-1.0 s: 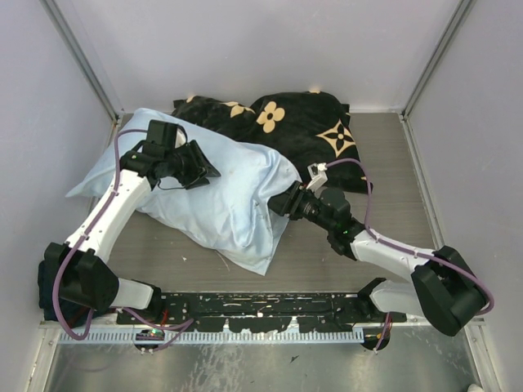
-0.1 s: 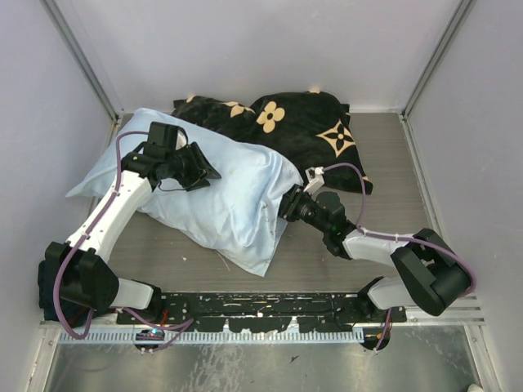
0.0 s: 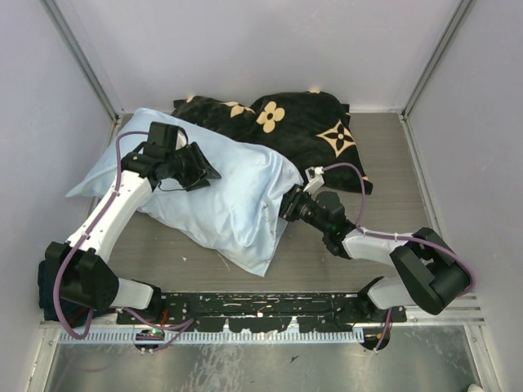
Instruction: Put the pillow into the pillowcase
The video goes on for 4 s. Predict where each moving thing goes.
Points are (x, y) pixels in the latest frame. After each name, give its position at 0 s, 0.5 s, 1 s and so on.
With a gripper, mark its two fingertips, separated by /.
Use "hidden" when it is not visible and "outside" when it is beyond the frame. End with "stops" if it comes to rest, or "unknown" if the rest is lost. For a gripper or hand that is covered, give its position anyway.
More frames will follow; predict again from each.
robot's right gripper: (264, 202)/(267, 203) (275, 208)/(275, 208) (291, 226)/(291, 226) (292, 227)/(293, 227) (298, 224)/(308, 226) (304, 208)/(312, 210) (291, 207)/(295, 208) (280, 216)/(284, 217) (289, 200)/(304, 203)

